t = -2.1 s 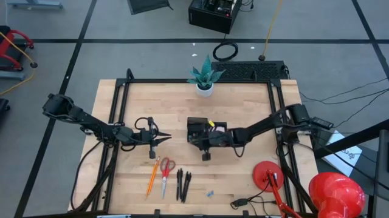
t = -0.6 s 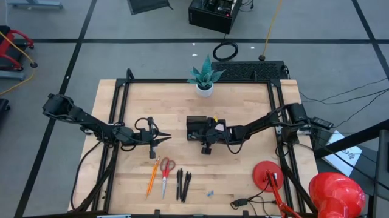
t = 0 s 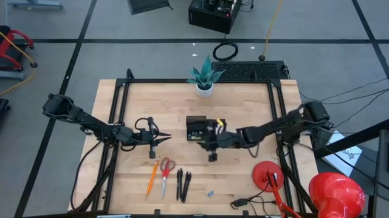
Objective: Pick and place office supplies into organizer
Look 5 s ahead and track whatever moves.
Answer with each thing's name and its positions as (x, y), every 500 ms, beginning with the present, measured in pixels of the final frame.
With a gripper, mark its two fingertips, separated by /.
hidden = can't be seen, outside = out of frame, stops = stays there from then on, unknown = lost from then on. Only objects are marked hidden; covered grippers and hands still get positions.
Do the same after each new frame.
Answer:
robot's right gripper: (196, 142)/(197, 137) (209, 158)/(209, 157) (216, 180)/(215, 179) (216, 195)/(213, 188) (212, 194)/(210, 186) (213, 196)/(212, 188) (211, 191)/(211, 184) (211, 190)/(210, 182) (211, 189)/(211, 186) (209, 188)/(209, 185) (207, 171)/(206, 168)

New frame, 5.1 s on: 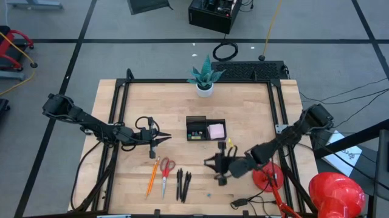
robot's right gripper: (205, 164)/(205, 162) (198, 137)/(198, 135) (197, 134)/(197, 132) (197, 133)/(197, 130) (196, 134)/(197, 129) (195, 139)/(195, 134) (203, 159)/(202, 156) (209, 162)/(209, 162) (211, 184)/(211, 183) (214, 185)/(214, 185) (216, 176)/(216, 176)

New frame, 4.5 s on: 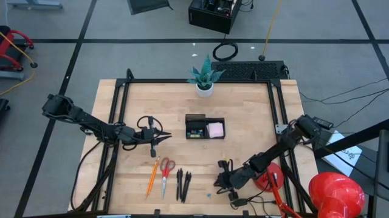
robot's right gripper: (214, 185)/(214, 185) (216, 176)/(216, 176) (215, 168)/(215, 168) (209, 169)/(209, 169) (214, 169)/(214, 169) (216, 173)/(216, 173) (213, 166)/(214, 160) (215, 169)/(217, 161) (214, 169)/(217, 162) (216, 169)/(218, 163) (217, 167)/(217, 166)

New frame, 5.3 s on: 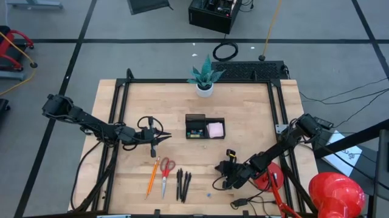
small blue pushpin: (208, 195) (208, 195) (208, 195) (208, 195) (207, 190) (206, 189) (206, 189) (206, 188) stops
robot's right gripper: (215, 168)/(215, 168) (213, 176)/(213, 175) (210, 196)/(210, 195) (211, 202)/(211, 202) (217, 184)/(217, 184) (216, 178)/(216, 178) (209, 190)/(209, 182) (206, 191)/(206, 184) (207, 187)/(208, 181) (206, 187)/(207, 180) (205, 190)/(206, 183)

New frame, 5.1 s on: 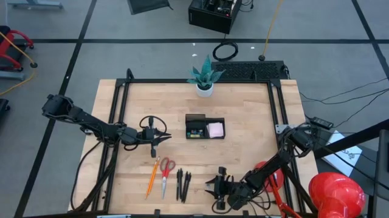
robot's left gripper: (171, 135)/(171, 137) (171, 135)/(171, 137) (171, 135)/(171, 137) (171, 135)/(171, 137) (171, 135)/(171, 137) (171, 135)/(171, 137) (171, 137)/(171, 139) (170, 144)/(170, 146) (162, 167)/(162, 168) (160, 174)/(162, 181) (148, 166)/(154, 174)
robot's right gripper: (205, 190)/(206, 184) (202, 197)/(202, 193) (205, 195)/(205, 195) (213, 188)/(213, 188) (212, 185)/(212, 185) (206, 186)/(206, 186) (202, 191)/(202, 191) (204, 182)/(204, 180) (214, 157)/(214, 157) (220, 140)/(220, 140) (220, 139)/(220, 139)

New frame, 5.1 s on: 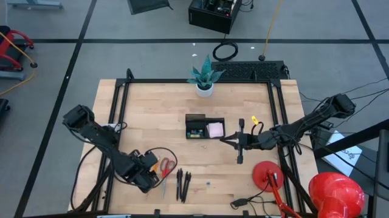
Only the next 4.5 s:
robot's left gripper: (148, 164)/(154, 172) (146, 158)/(153, 165) (150, 160)/(156, 167) (149, 159)/(156, 166) (146, 163)/(154, 169) (146, 168)/(154, 173) (149, 168)/(154, 171) (152, 168)/(153, 169) (154, 166)/(155, 167) (156, 160)/(156, 160)

